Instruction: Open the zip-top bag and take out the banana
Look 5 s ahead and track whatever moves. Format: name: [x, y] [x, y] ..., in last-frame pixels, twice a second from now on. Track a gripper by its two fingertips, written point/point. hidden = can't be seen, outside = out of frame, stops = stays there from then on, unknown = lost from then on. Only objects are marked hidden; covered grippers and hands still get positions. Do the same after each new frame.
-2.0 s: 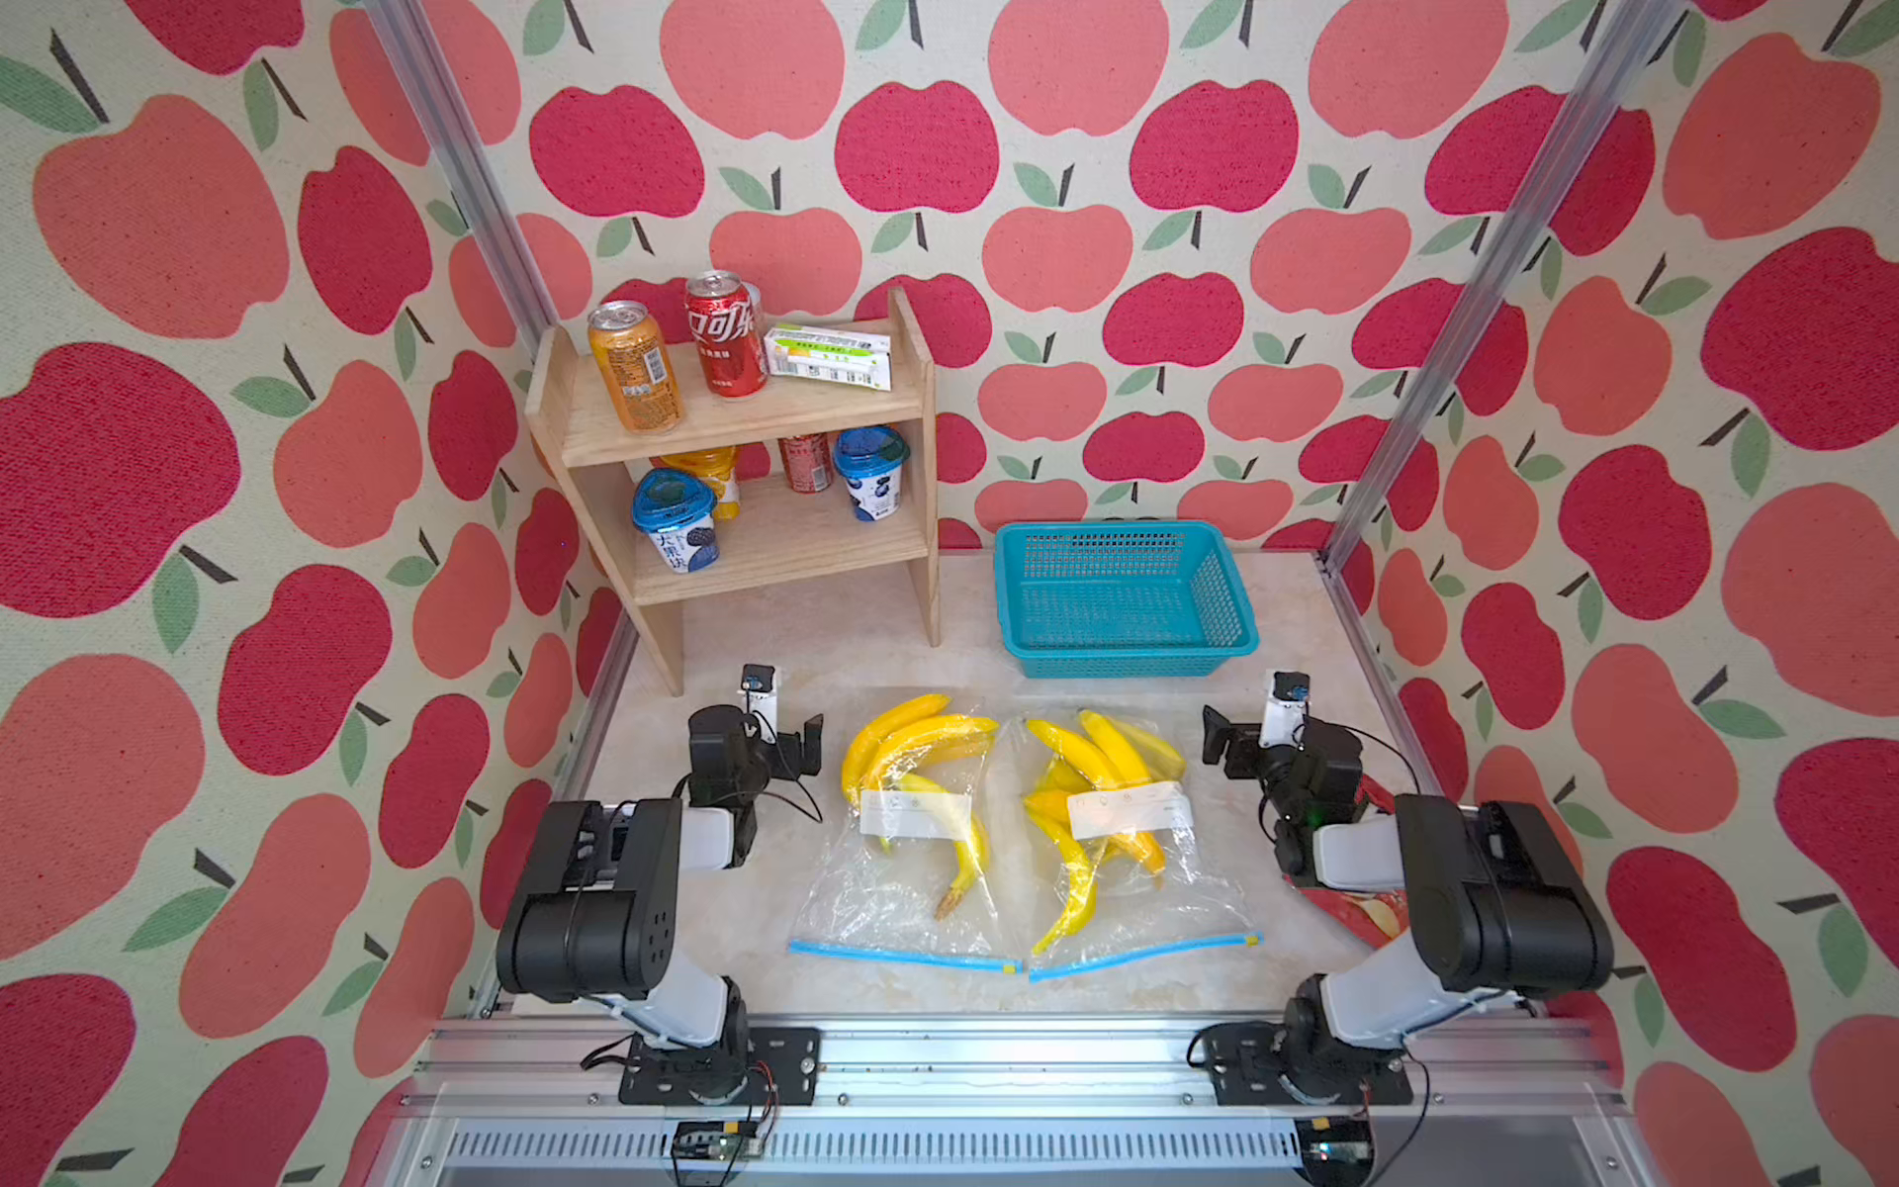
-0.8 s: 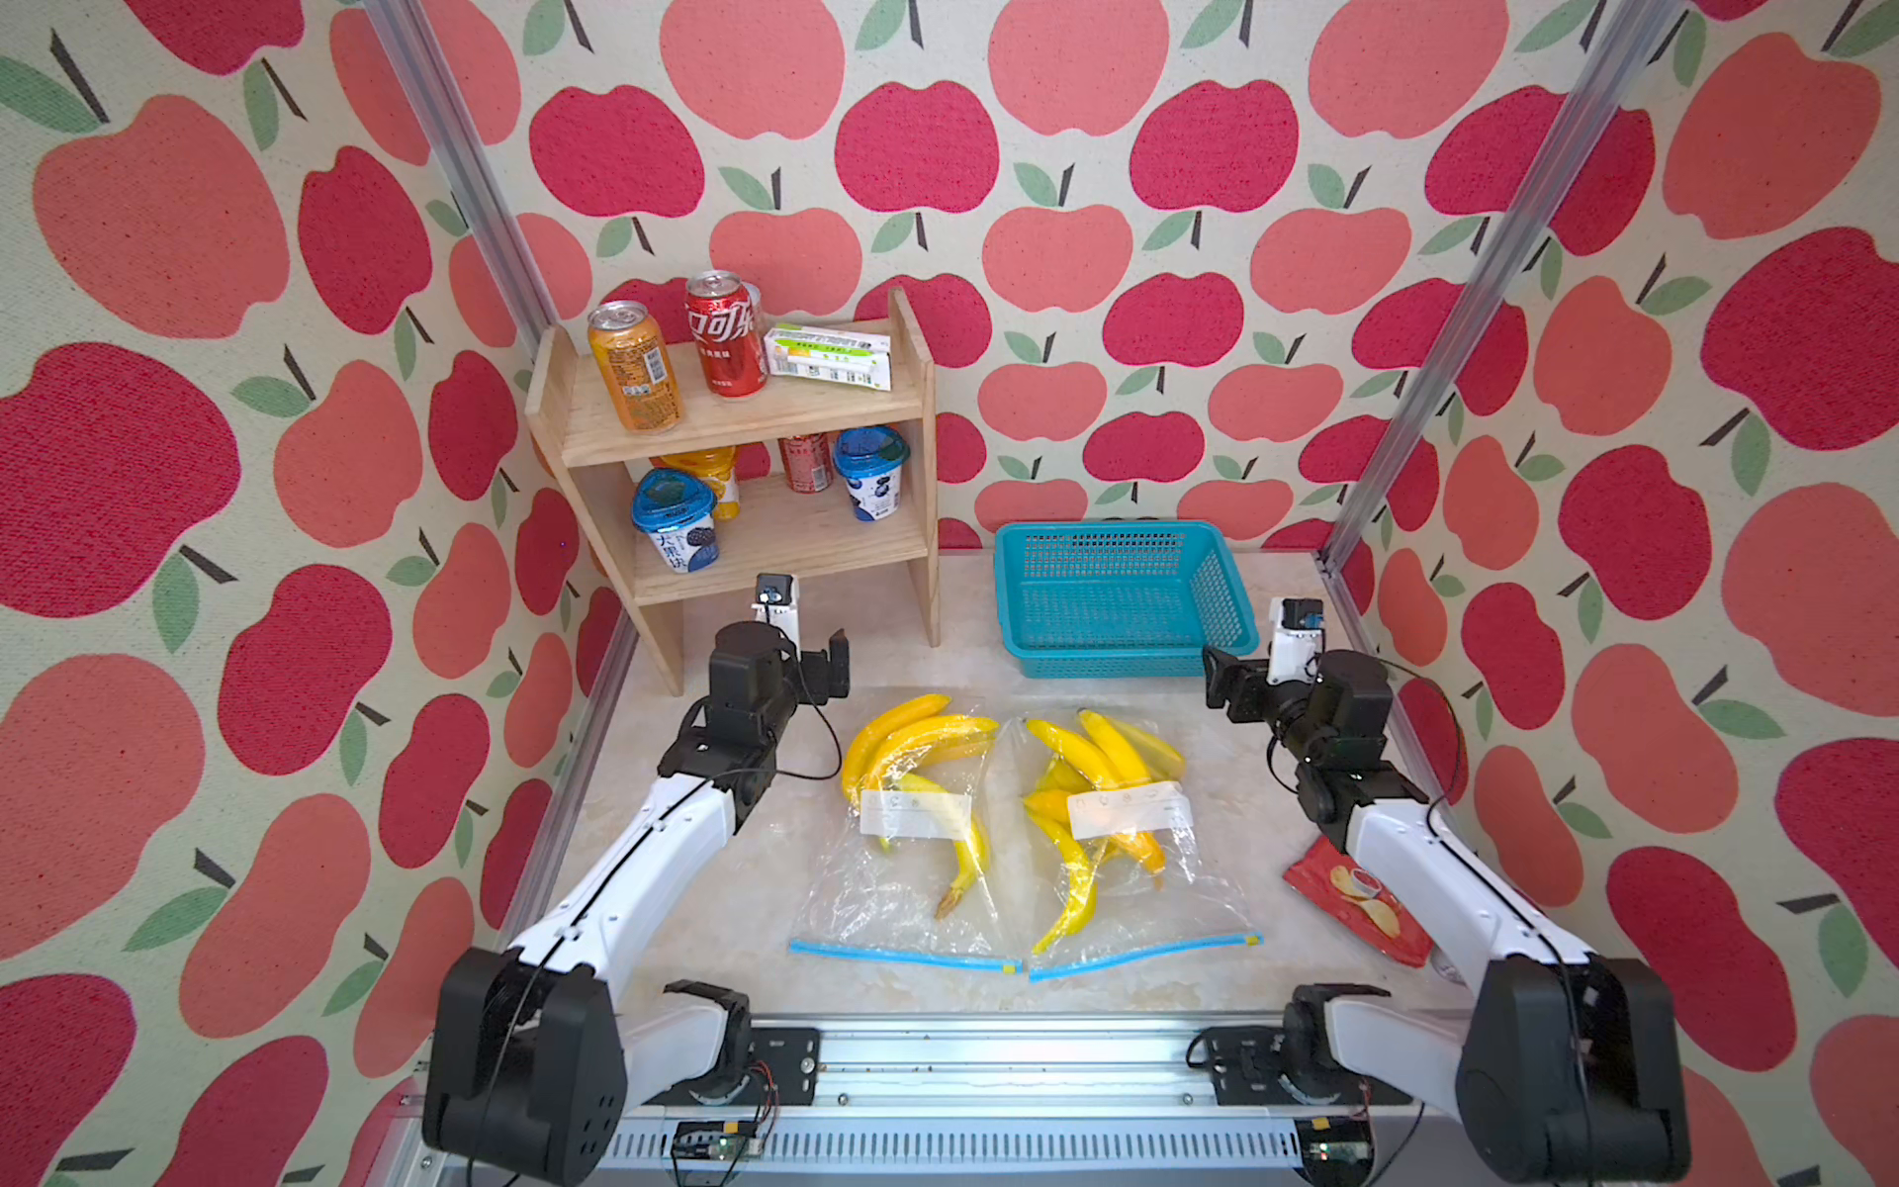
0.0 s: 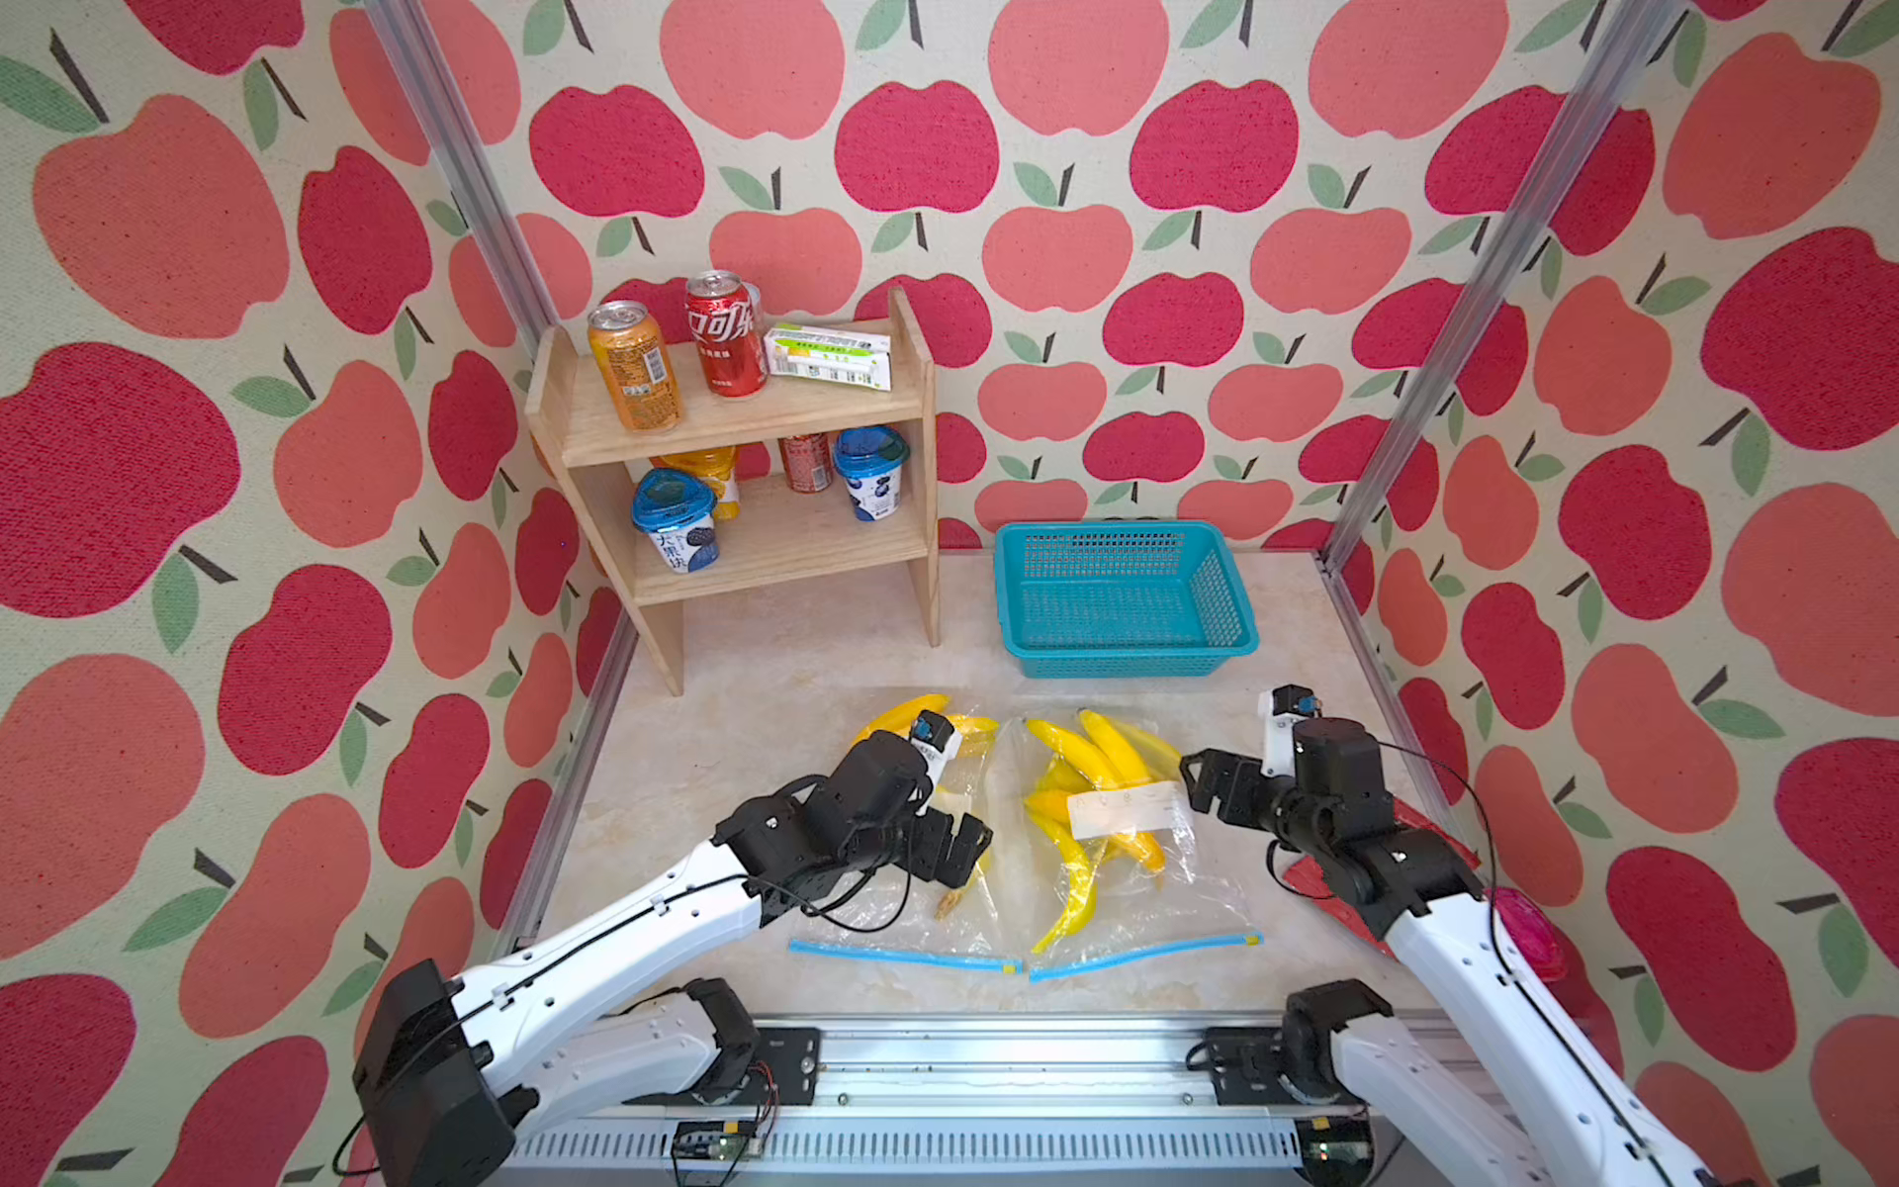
clear zip-top bag of bananas: [1122, 846] [1122, 846] [1122, 846] [1119, 846] [1098, 760] [1053, 721] [1037, 704] stops
robot's left gripper: [922, 805]/[990, 838] [976, 899]/[1036, 930] [1013, 926]/[1068, 956] [1038, 930]/[1067, 944] [1051, 807]/[1055, 808] [1026, 729]/[1030, 730] [987, 711]/[990, 710] [980, 682]/[984, 681] stops
robot's right gripper: [1183, 762]/[1249, 777] [1198, 752]/[1260, 775] [1197, 746]/[1258, 769] [1200, 747]/[1262, 771] [1200, 744]/[1259, 761] [1205, 728]/[1244, 748] [1195, 756]/[1232, 759] [1133, 765]/[1167, 743] [1137, 725]/[1167, 700] [1119, 719]/[1142, 694] [1120, 708]/[1139, 687]

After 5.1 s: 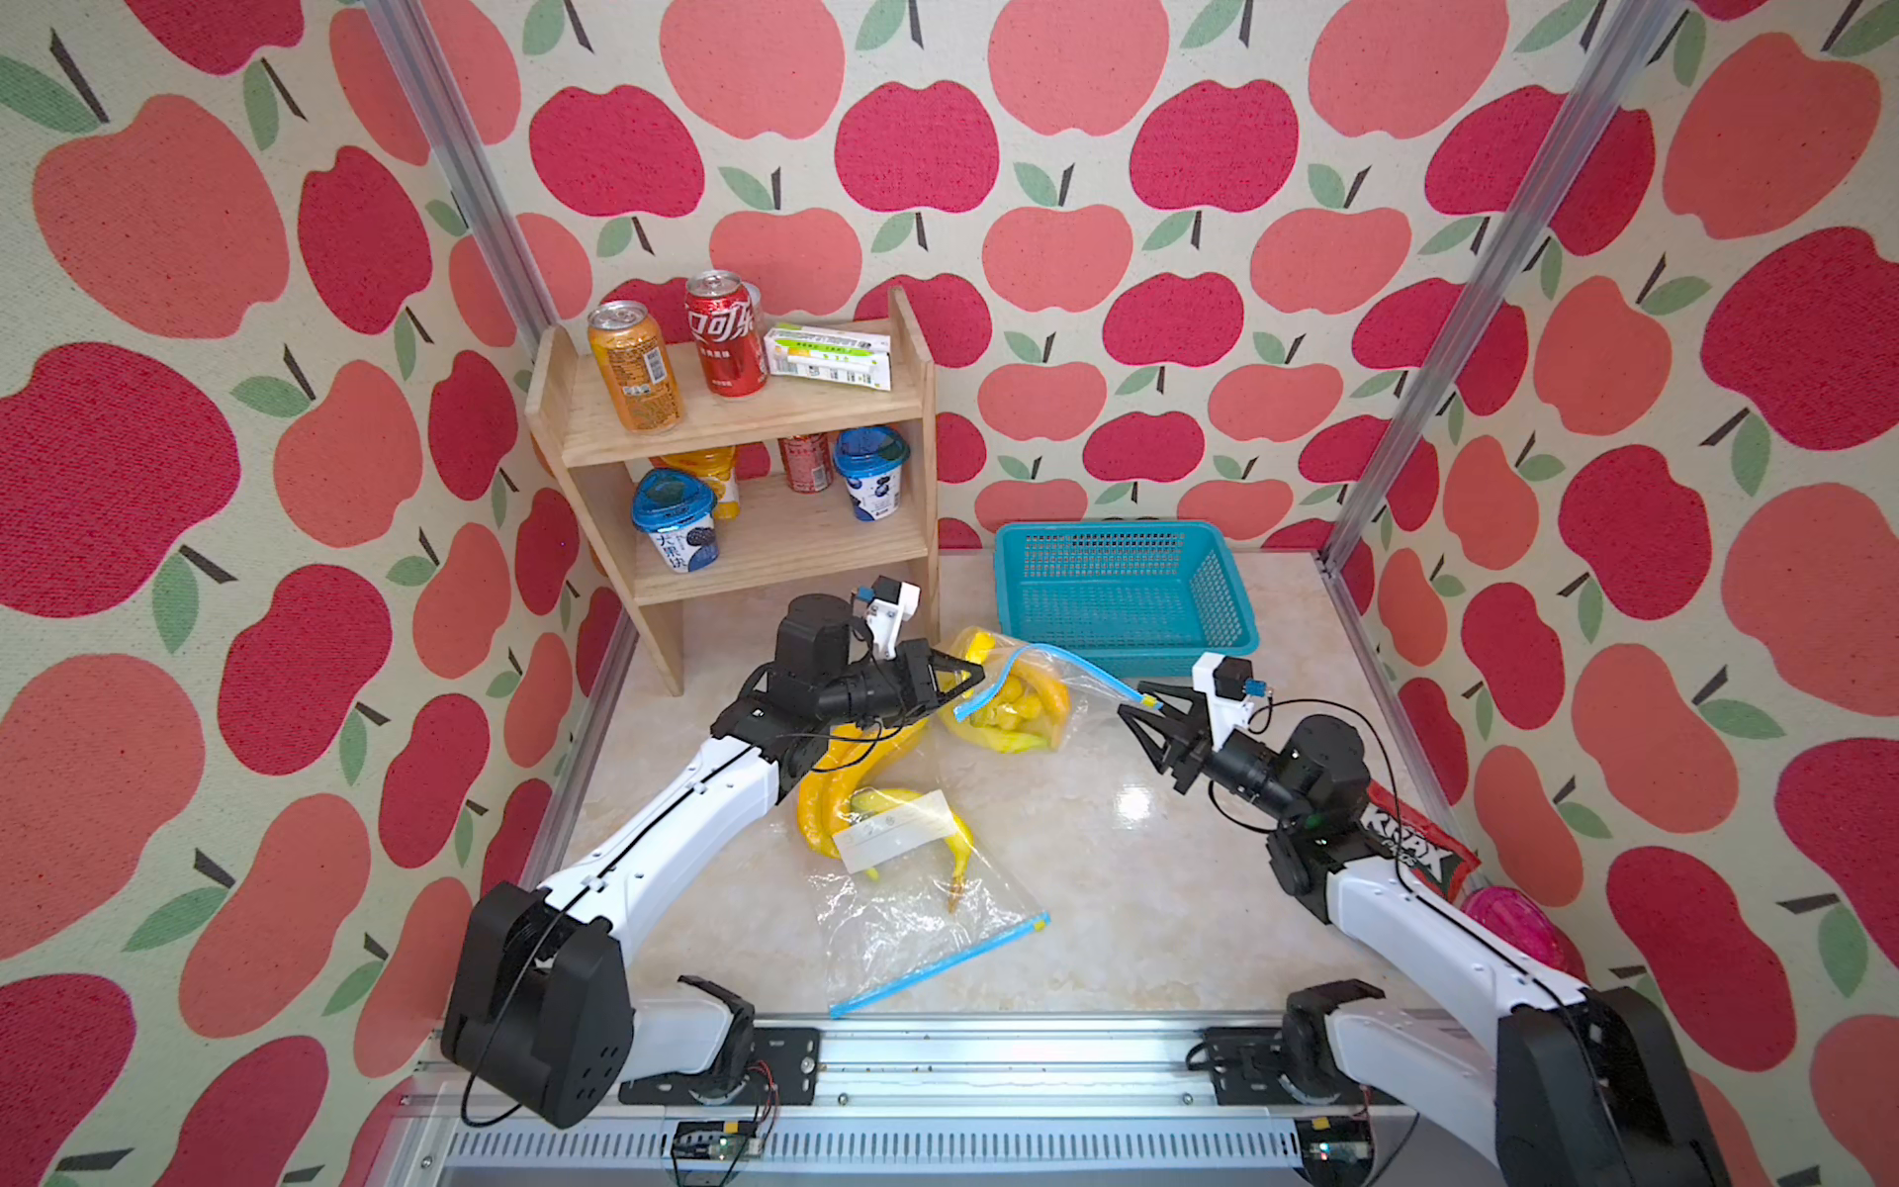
clear zip-top bag of bananas: [1032, 691] [1032, 686] [1037, 694] [1050, 711] [1073, 745] [1062, 753] stops
robot's left gripper: [980, 674]/[982, 672] [980, 667]/[983, 665] [978, 669]/[981, 667] [936, 676]/[981, 665] [967, 620]/[1010, 700] [1061, 591]/[1079, 648] [1082, 610]/[1092, 666] [1100, 629]/[1108, 681] [1109, 640]/[1117, 683] stops
robot's right gripper: [1120, 708]/[1138, 688] [1118, 704]/[1135, 685] [1131, 694]/[1131, 694] [1133, 674]/[1133, 674] [1120, 656]/[1120, 655] [1095, 677]/[1095, 676] stops

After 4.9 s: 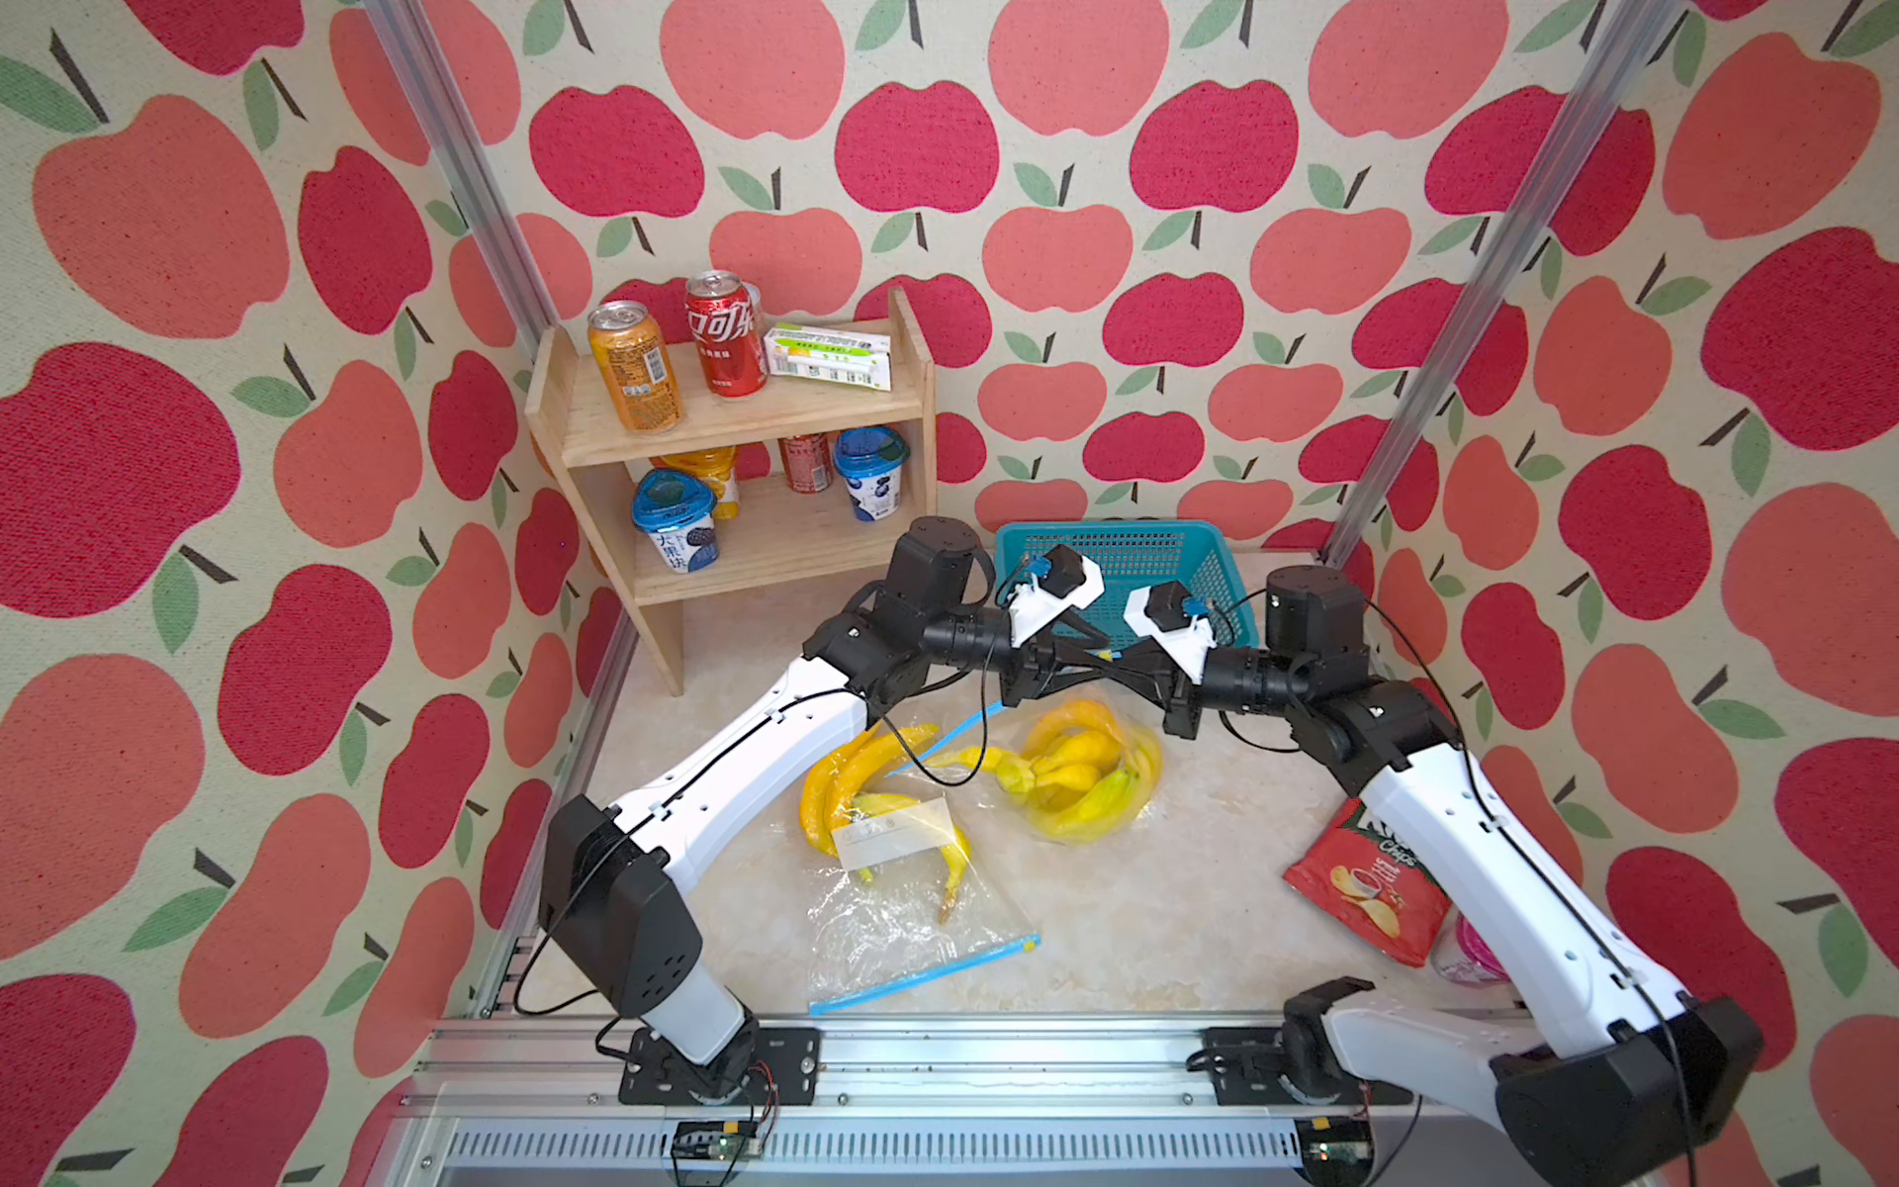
clear zip-top bag of bananas: [1059, 754] [1059, 754] [1059, 754] [1062, 749] [1072, 724] [1082, 696] [1080, 679] [1071, 668] [1071, 697] [1095, 754] [1098, 769]
robot's left gripper: [1109, 642]/[1115, 670] [1109, 644]/[1114, 664] [1111, 650]/[1112, 658] [1111, 647]/[1113, 656] [1089, 638]/[1090, 646] [1004, 640]/[1008, 647] [965, 650]/[969, 657] [944, 627]/[949, 634] [992, 681]/[997, 689] [1032, 727]/[1035, 736] [1041, 740]/[1045, 747]
robot's right gripper: [1094, 665]/[1094, 664] [1095, 664]/[1095, 663] [1096, 663]/[1096, 662] [1105, 659]/[1105, 659] [1143, 638]/[1144, 637] [1183, 608]/[1183, 608] [1178, 595]/[1179, 594] [1154, 556]/[1155, 556] [1152, 599]/[1153, 599] [1180, 689]/[1223, 664] [1168, 726]/[1204, 700]

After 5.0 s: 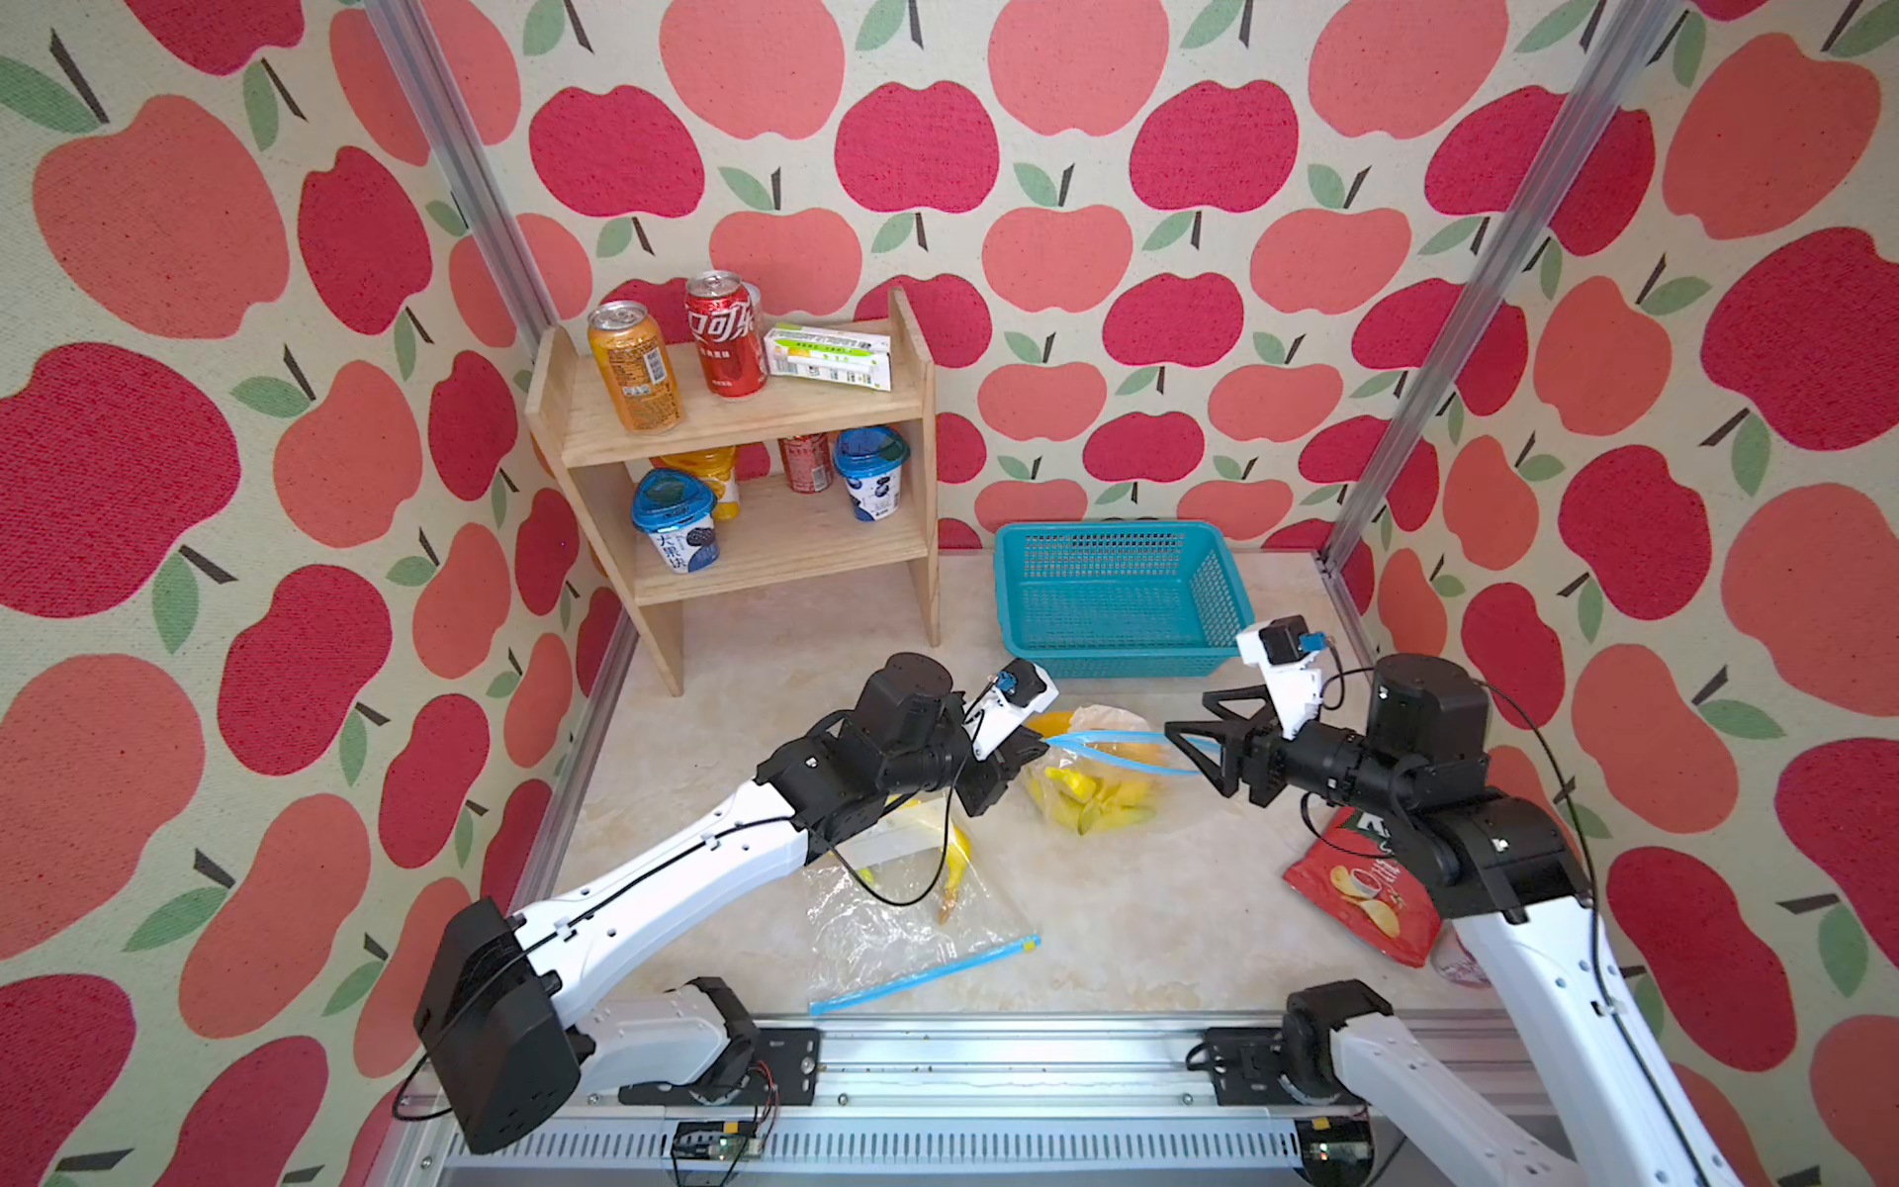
robot's left gripper: [1041, 740]/[1045, 747] [1040, 737]/[1044, 745] [1038, 736]/[1043, 743] [1037, 737]/[1042, 744] [1036, 733]/[1041, 740] [1009, 702]/[1044, 757] [1057, 676]/[1078, 720] [1083, 731]/[1095, 773] [1091, 747]/[1100, 776] [1095, 755]/[1101, 776] [1095, 765]/[1101, 789]
robot's right gripper: [1168, 726]/[1204, 700] [1140, 761]/[1168, 739] [1136, 776]/[1161, 746] [1137, 782]/[1155, 759] [1135, 789]/[1142, 781] [1135, 790]/[1136, 790] stops

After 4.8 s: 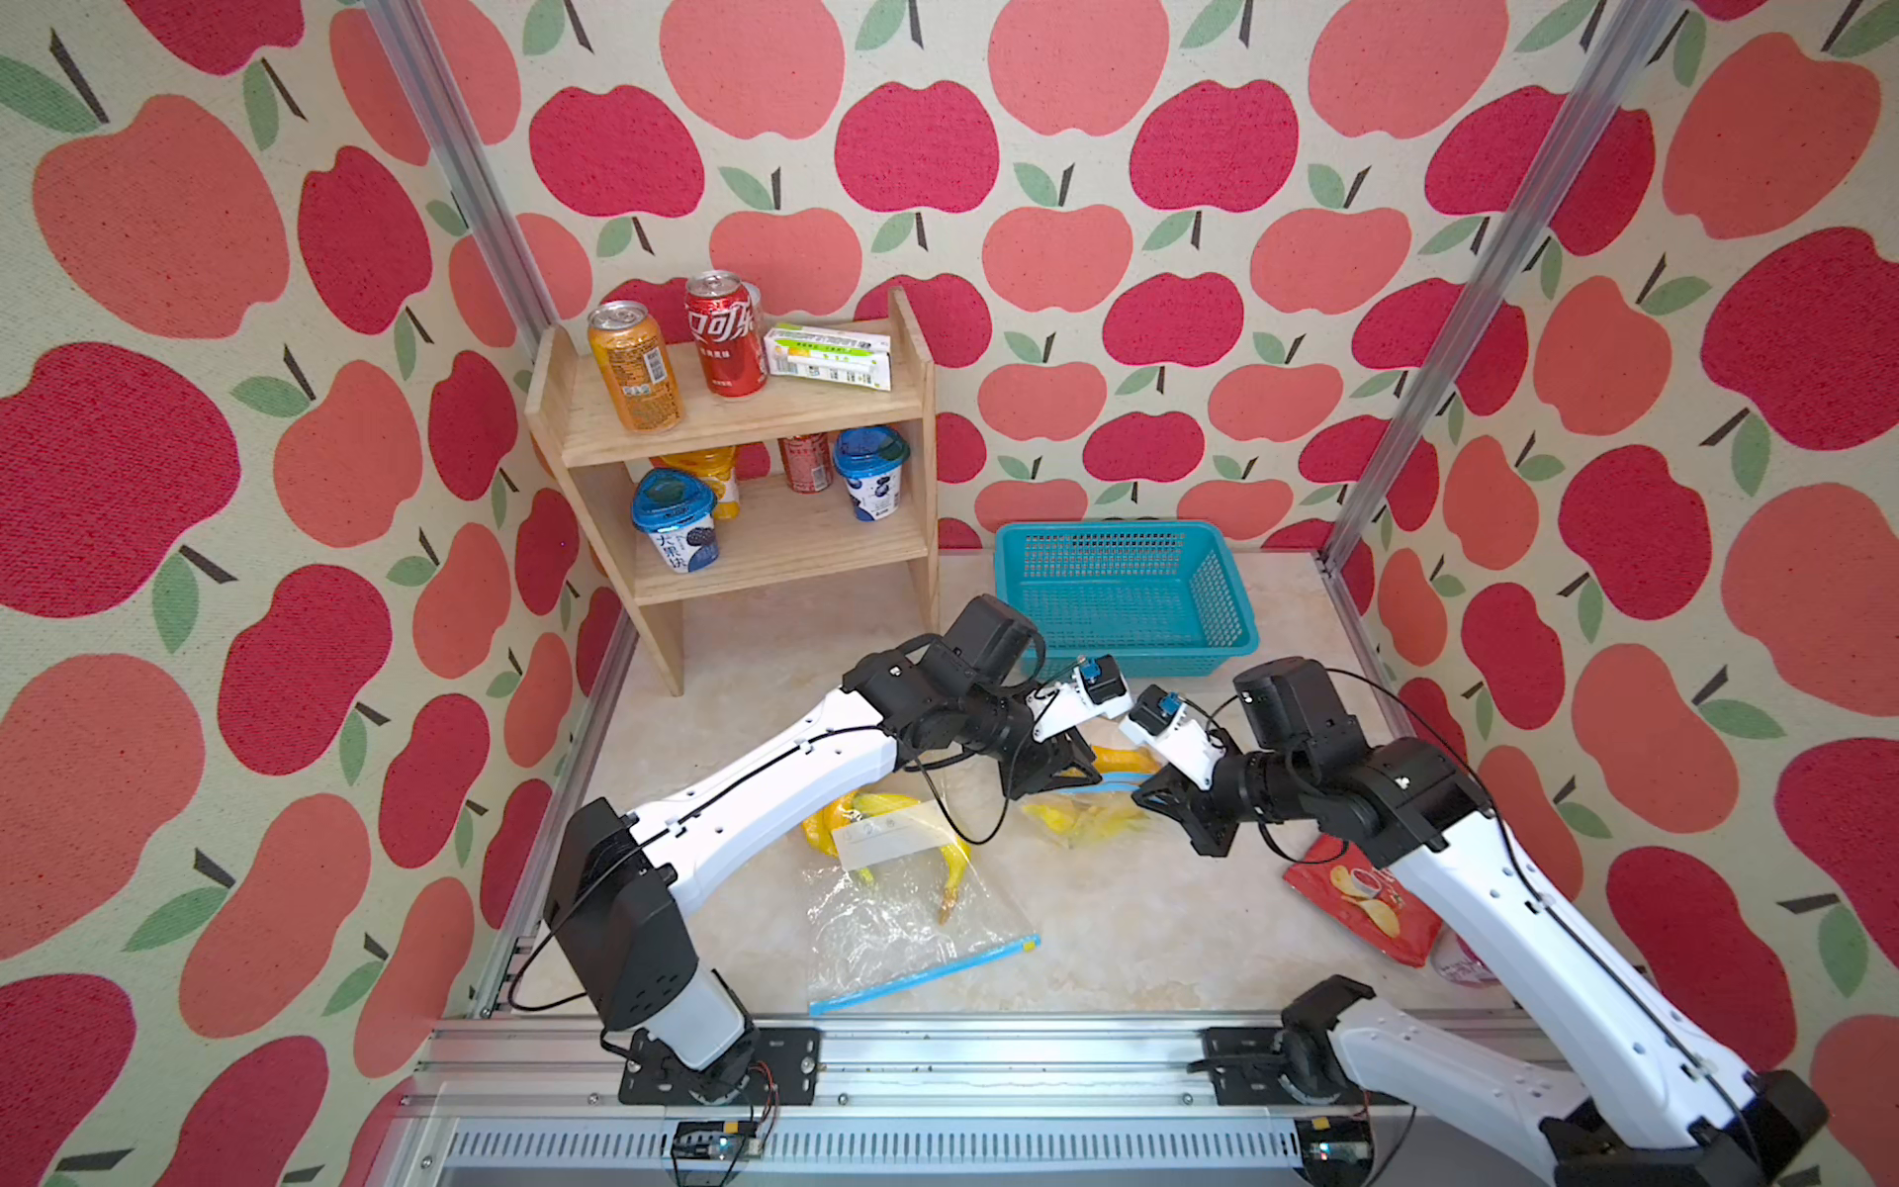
robot's left gripper: [1094, 761]/[1100, 782] [1098, 780]/[1099, 785] [1099, 784]/[1099, 786] [1087, 740]/[1088, 742] [1090, 708]/[1091, 710] [1107, 725]/[1108, 727] [1104, 712]/[1106, 715] [1094, 710]/[1095, 712] [1074, 702]/[1077, 703] [1070, 734]/[1073, 735] [1062, 747]/[1064, 749]
robot's right gripper: [1135, 799]/[1136, 798] [1138, 798]/[1138, 797] [1140, 799]/[1140, 798] [1126, 818]/[1127, 813] [1144, 816]/[1169, 775] [1124, 773]/[1145, 752] [1096, 795]/[1115, 776] [1059, 791]/[1082, 762] [1040, 795]/[1062, 763] [1058, 839]/[1081, 810] [1059, 814]/[1086, 782]

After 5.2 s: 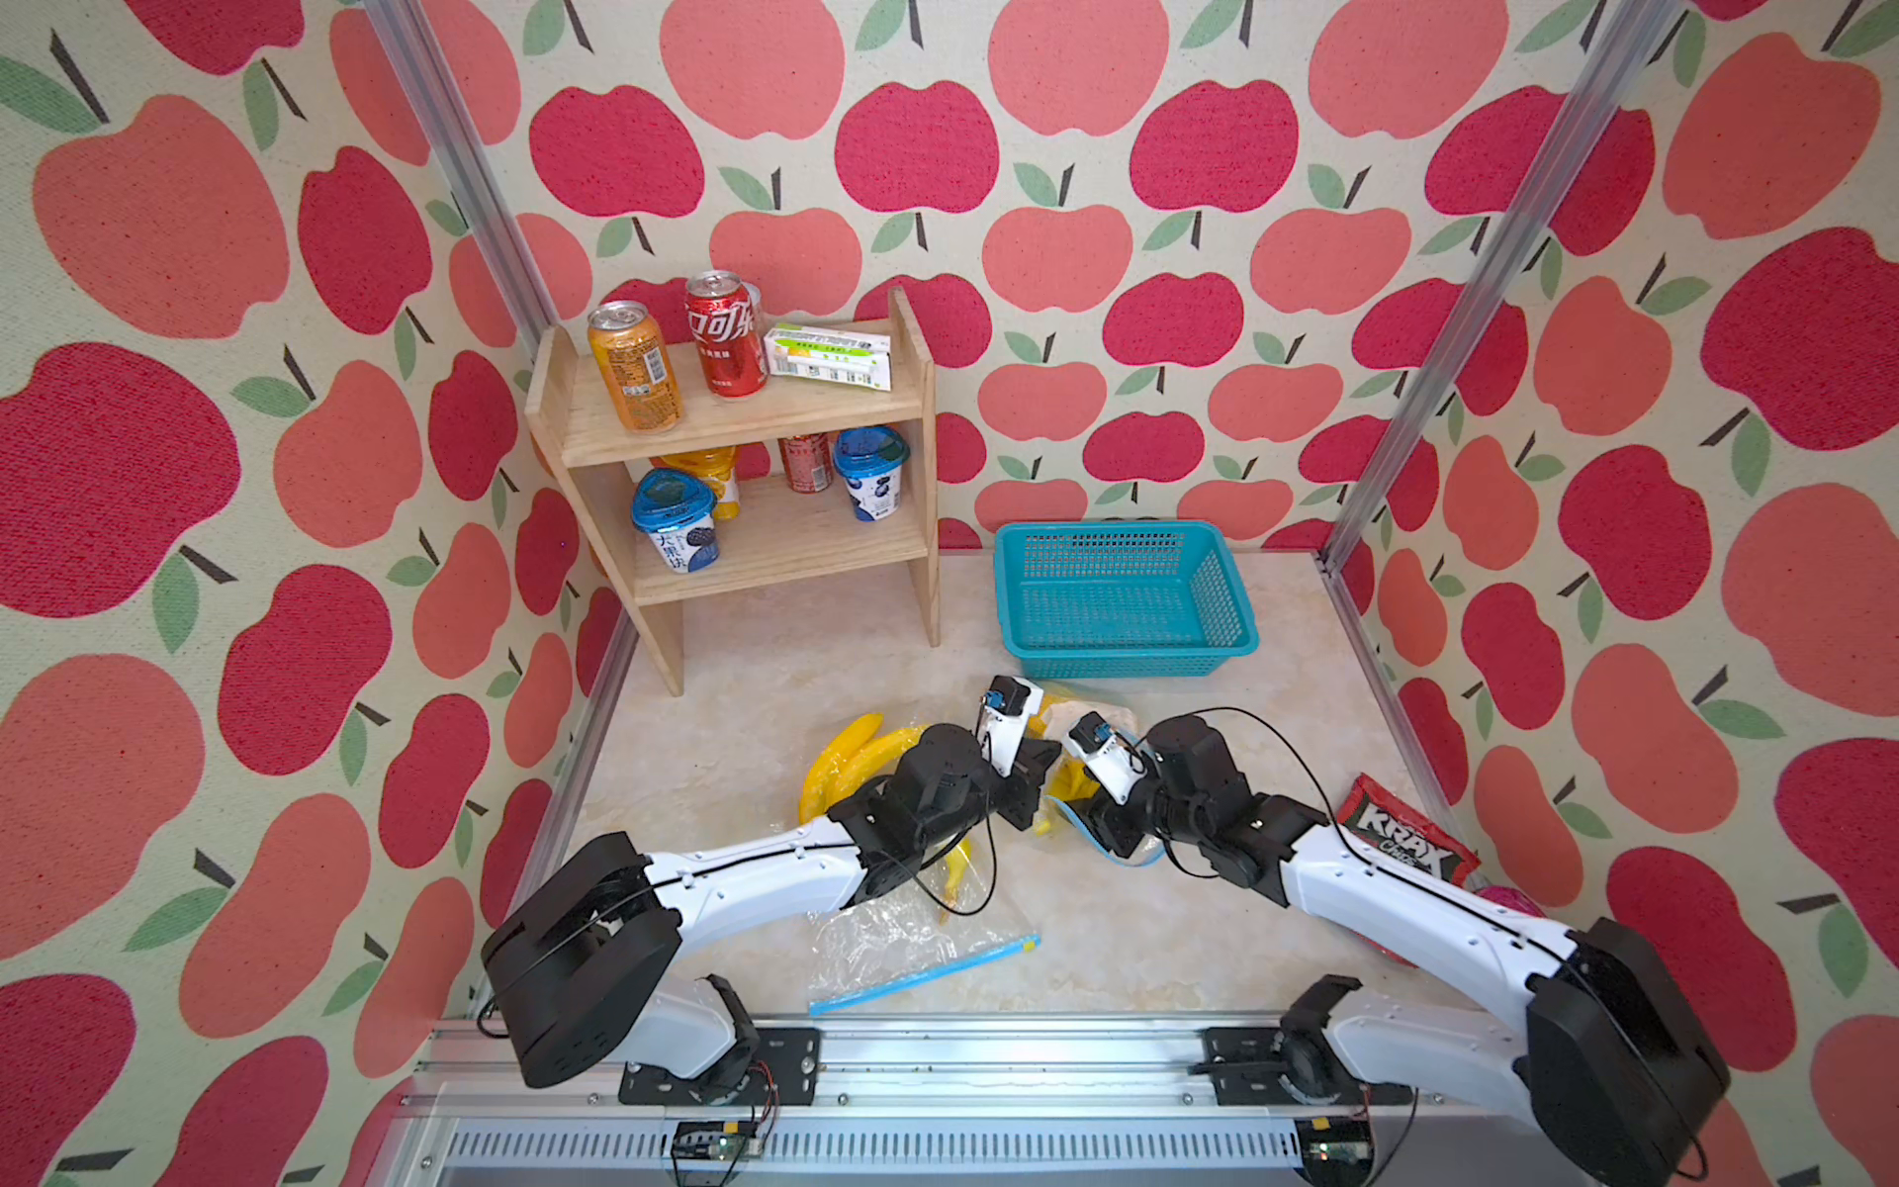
robot's left gripper: [1057, 746]/[1060, 747] [1061, 726]/[1062, 728] [1056, 724]/[1058, 725] [1038, 713]/[1040, 714] [1022, 725]/[1051, 736] [935, 682]/[977, 686] [989, 692]/[1019, 693] [1008, 699]/[1028, 699] [1027, 705]/[1029, 705] stops
robot's right gripper: [1056, 808]/[1083, 774] [1034, 845]/[1054, 804] [1011, 816]/[1036, 775] [993, 796]/[1020, 757] [1048, 812]/[1074, 774] [1058, 816]/[1084, 779] [1054, 820]/[1079, 781] [1055, 819]/[1081, 780] [1045, 842]/[1069, 799] [1003, 853]/[1025, 805] [965, 835]/[981, 803]

